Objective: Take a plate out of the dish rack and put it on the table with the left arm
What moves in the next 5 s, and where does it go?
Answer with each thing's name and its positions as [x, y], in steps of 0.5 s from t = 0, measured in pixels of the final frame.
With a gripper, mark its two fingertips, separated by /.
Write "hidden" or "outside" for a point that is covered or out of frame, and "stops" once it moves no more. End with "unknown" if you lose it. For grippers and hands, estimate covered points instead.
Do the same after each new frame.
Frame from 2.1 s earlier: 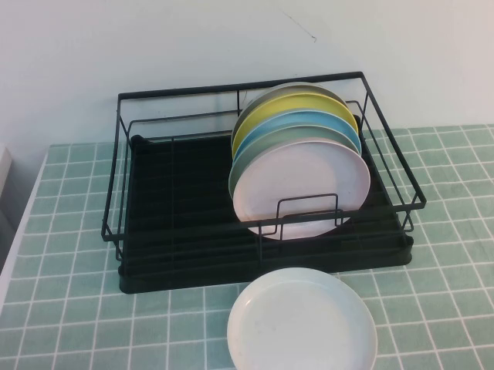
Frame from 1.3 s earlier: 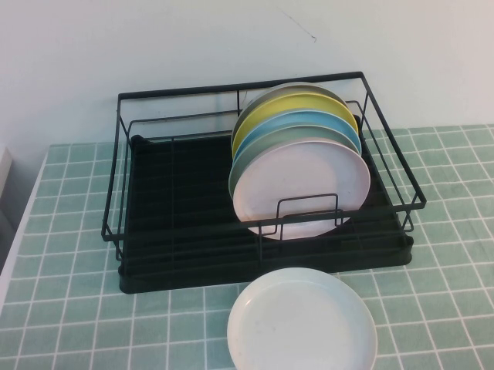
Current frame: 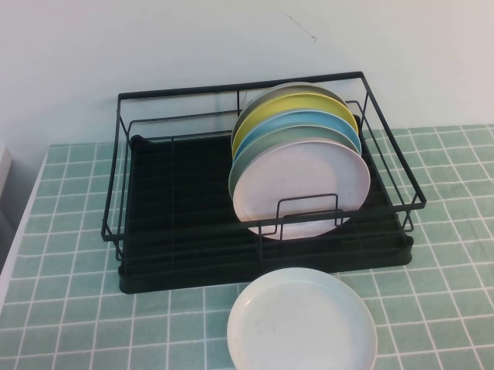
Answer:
robot's left gripper: outside outside outside outside outside outside [32, 171]/[32, 171] [129, 120]/[132, 123] [190, 133]/[213, 170] [244, 162]/[266, 197] [245, 168]/[272, 195]

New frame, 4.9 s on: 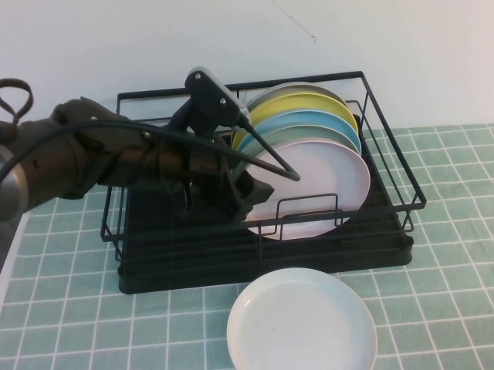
pale pink plate: [301, 190] [301, 190] [300, 188] [312, 171] [293, 227] [286, 292] [298, 316] [300, 322] [303, 328] stops
robot's left gripper: [247, 166]/[273, 193] [246, 169]/[273, 193] [263, 161]/[269, 165] [262, 125]/[266, 130] [244, 125]/[245, 126] [205, 264]/[205, 264] [241, 287]/[241, 287] [235, 283]/[243, 284] [221, 251]/[233, 255] [154, 138]/[155, 138] [103, 135]/[103, 135]

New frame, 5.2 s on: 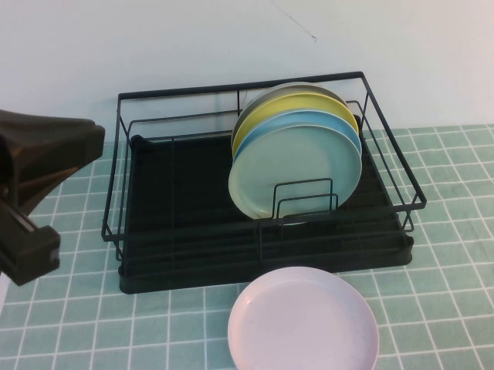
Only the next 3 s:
robot's left gripper: [103, 136]/[103, 136] [102, 145]/[102, 145] outside outside outside stops

